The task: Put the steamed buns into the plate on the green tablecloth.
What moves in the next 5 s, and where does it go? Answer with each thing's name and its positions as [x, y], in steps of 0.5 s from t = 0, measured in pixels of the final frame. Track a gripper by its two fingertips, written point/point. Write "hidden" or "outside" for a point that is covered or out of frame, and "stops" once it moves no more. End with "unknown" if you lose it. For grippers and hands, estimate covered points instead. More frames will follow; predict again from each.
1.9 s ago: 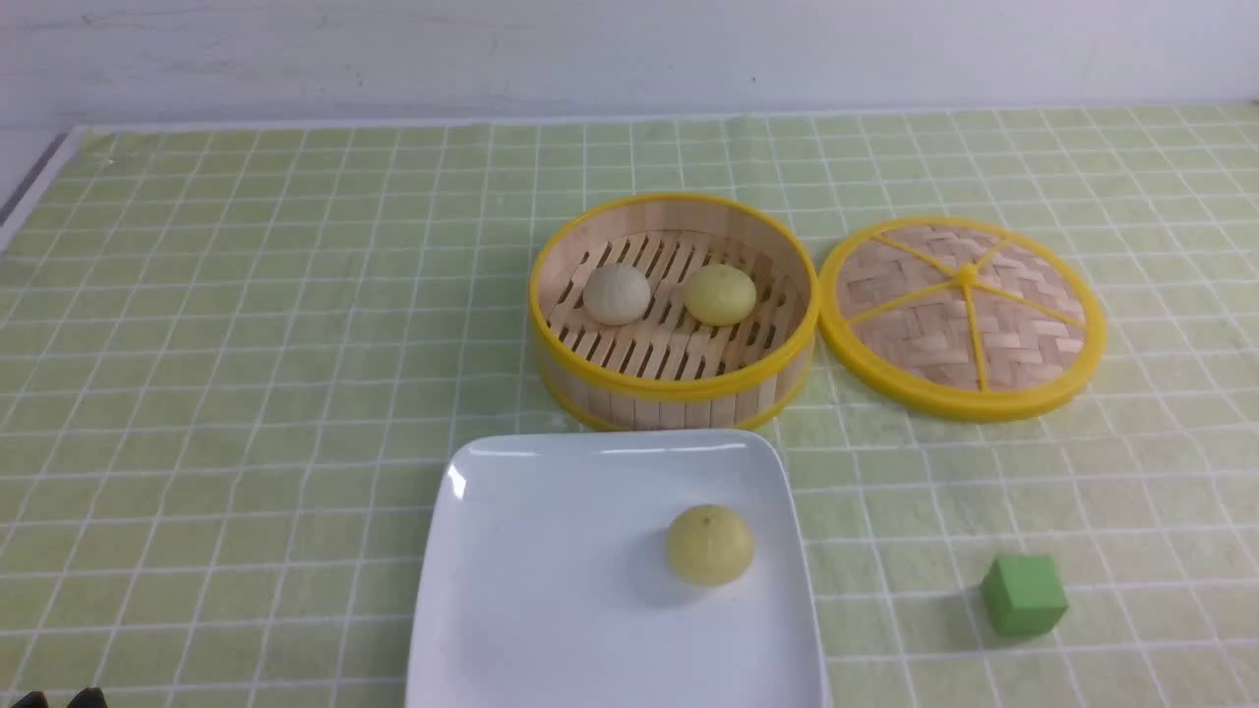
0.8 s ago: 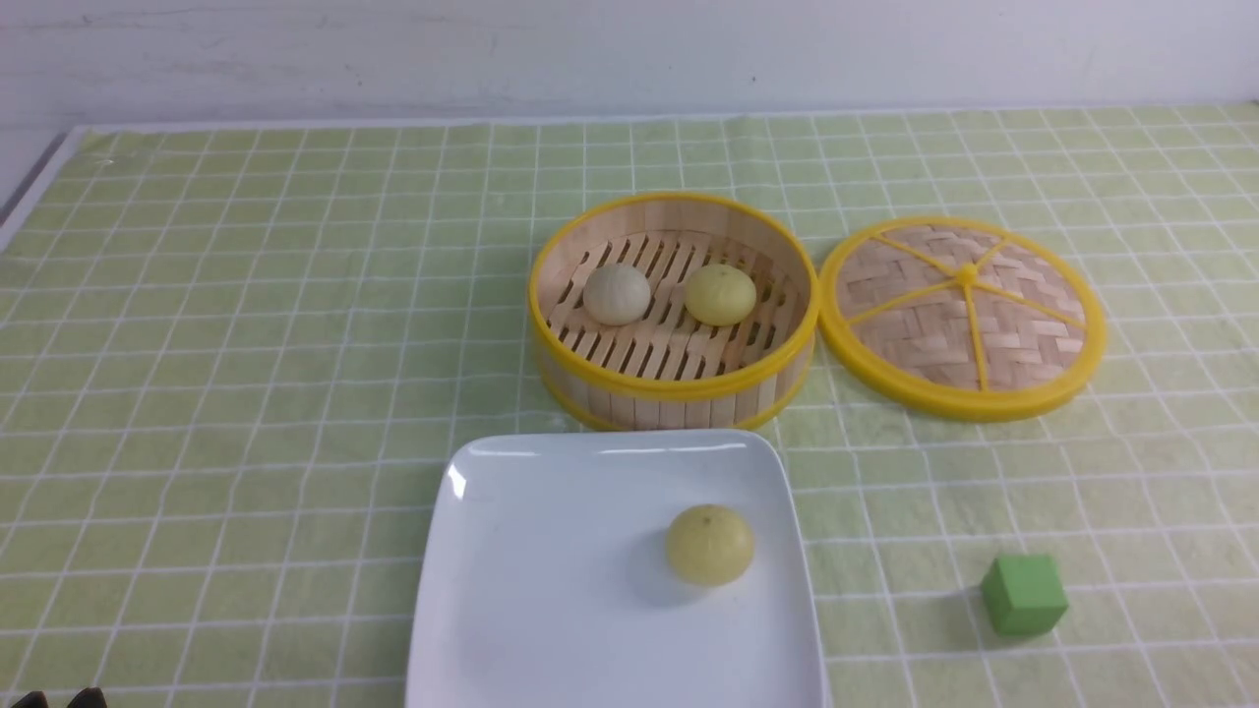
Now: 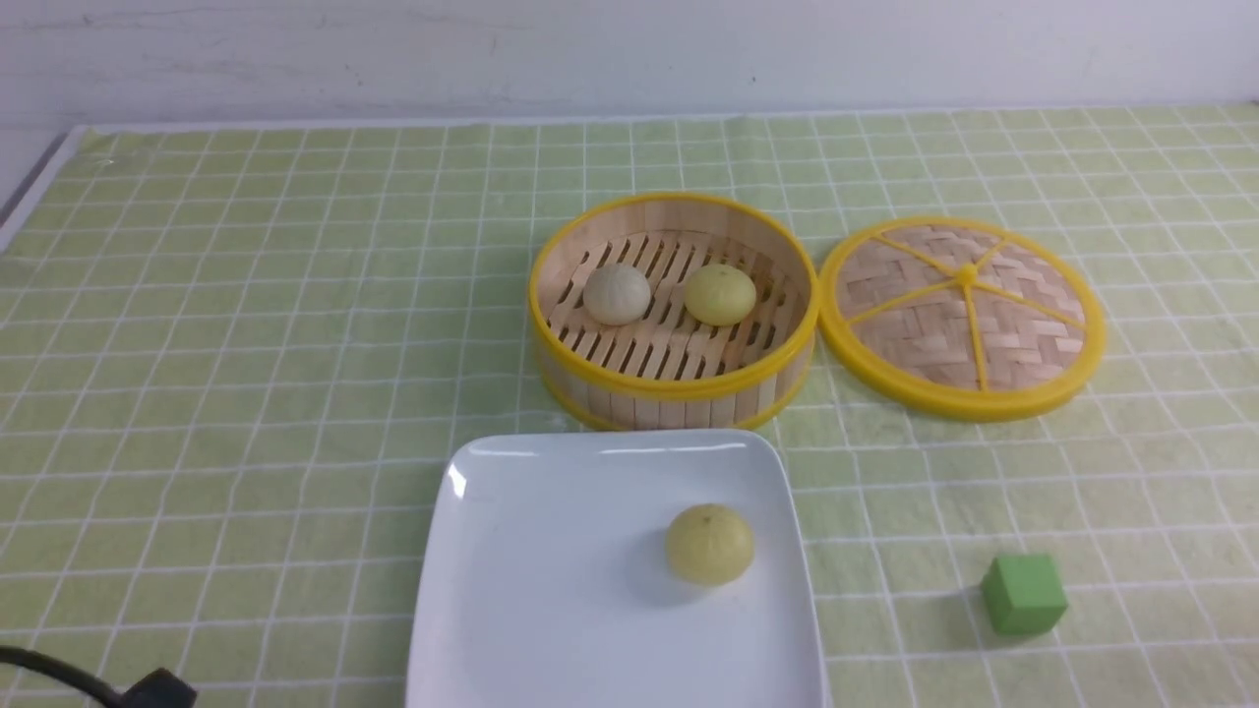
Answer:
yellow steamed bun: [720, 295] [720, 295] [720, 295] [720, 295] [720, 295] [725, 294] [714, 338] [651, 546] [626, 625] stops
robot's left gripper: outside/[163, 695] [179, 706]/[180, 673] [25, 519]/[26, 518] [253, 678]/[257, 677] [261, 642]/[283, 635] [248, 641]/[295, 628] [245, 637]/[292, 625] [245, 618]/[291, 605] [258, 555]/[287, 547] [502, 330]/[516, 326] [590, 258]/[647, 263]
robot's right gripper: outside outside outside [1111, 630]/[1115, 630] [748, 375]/[774, 371] [711, 268]/[754, 260] [714, 268]/[717, 268] [604, 611]/[617, 603] [801, 406]/[834, 389] [1164, 558]/[1164, 558] [1151, 604]/[1152, 604]

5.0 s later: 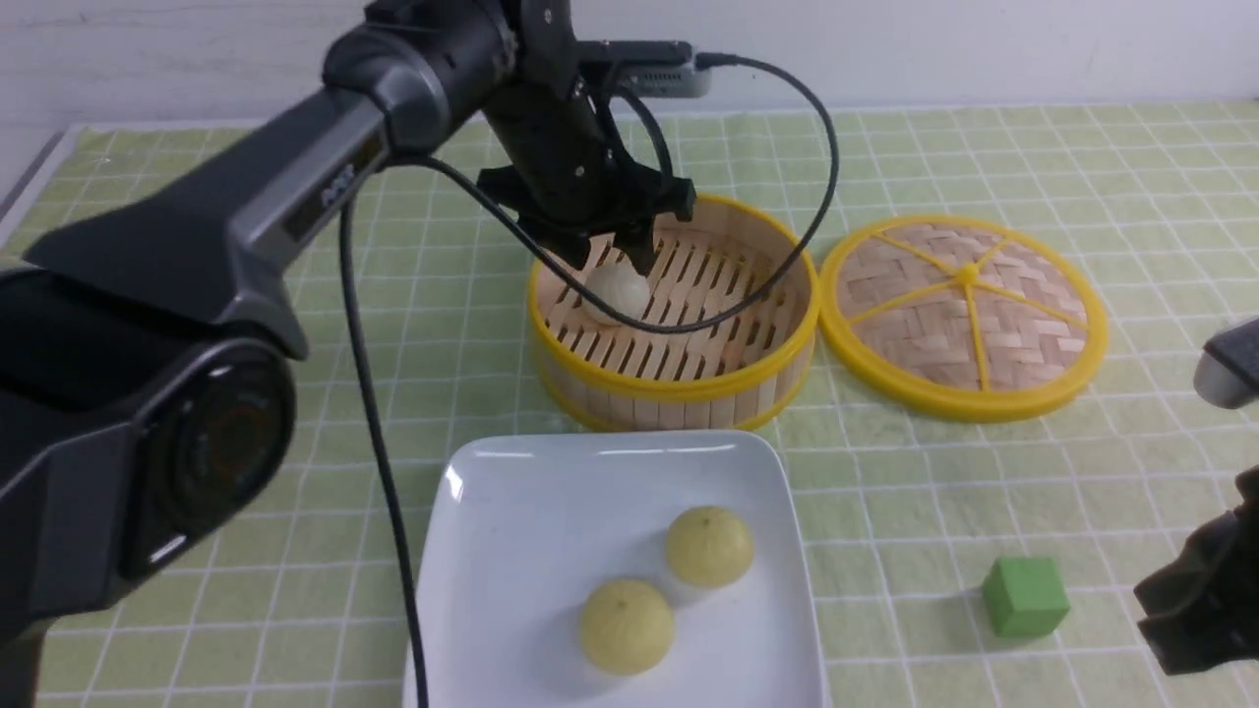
white steamed bun: [616, 293] [620, 250] hidden hidden [533, 549] stops
robot's left gripper: [590, 258]/[647, 263] [618, 242]/[622, 242] outside [488, 504]/[499, 504] [496, 498]/[558, 494] [494, 497]/[561, 492] [497, 496]/[557, 493] [514, 484]/[531, 483] [405, 425]/[405, 425] [147, 473]/[148, 473] [205, 563]/[207, 564]
robot's right gripper: [1151, 604]/[1152, 604] [1149, 601]/[1151, 600] [1150, 596]/[1155, 594] [1157, 599]/[1163, 596] outside outside outside outside outside outside outside

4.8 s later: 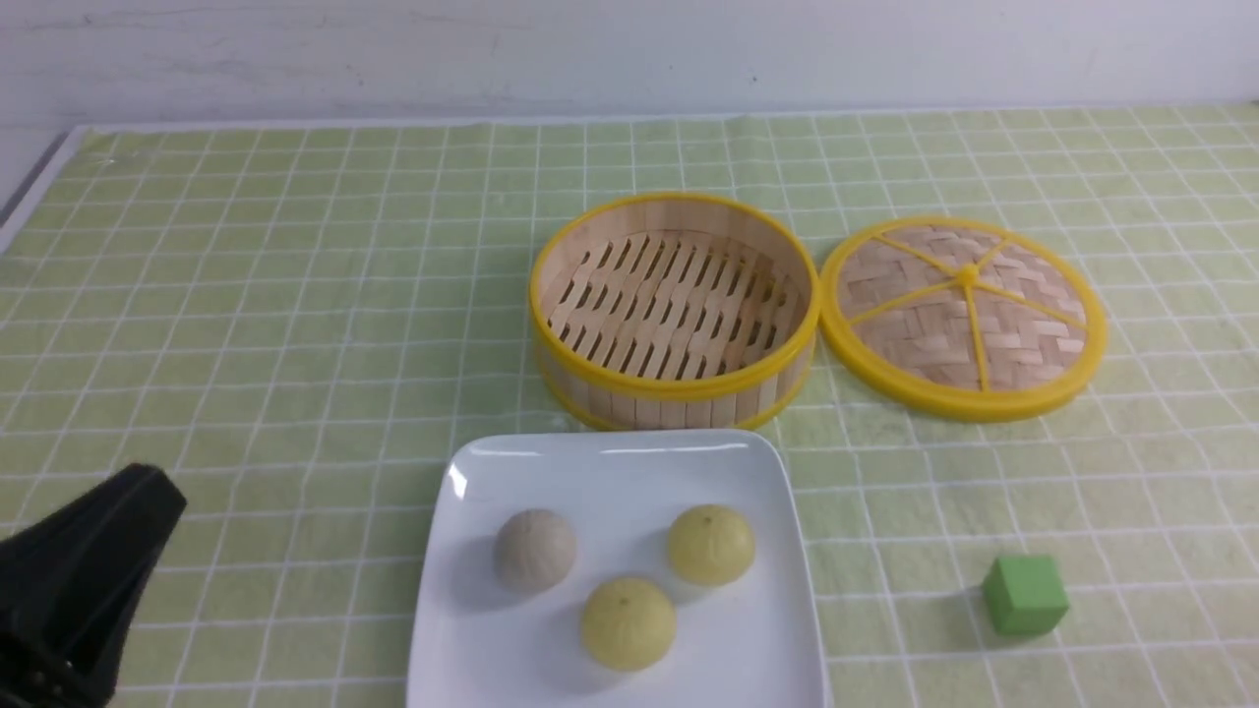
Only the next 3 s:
robot's left gripper: [156, 487]/[158, 488] [241, 666]/[244, 667] outside outside outside stops

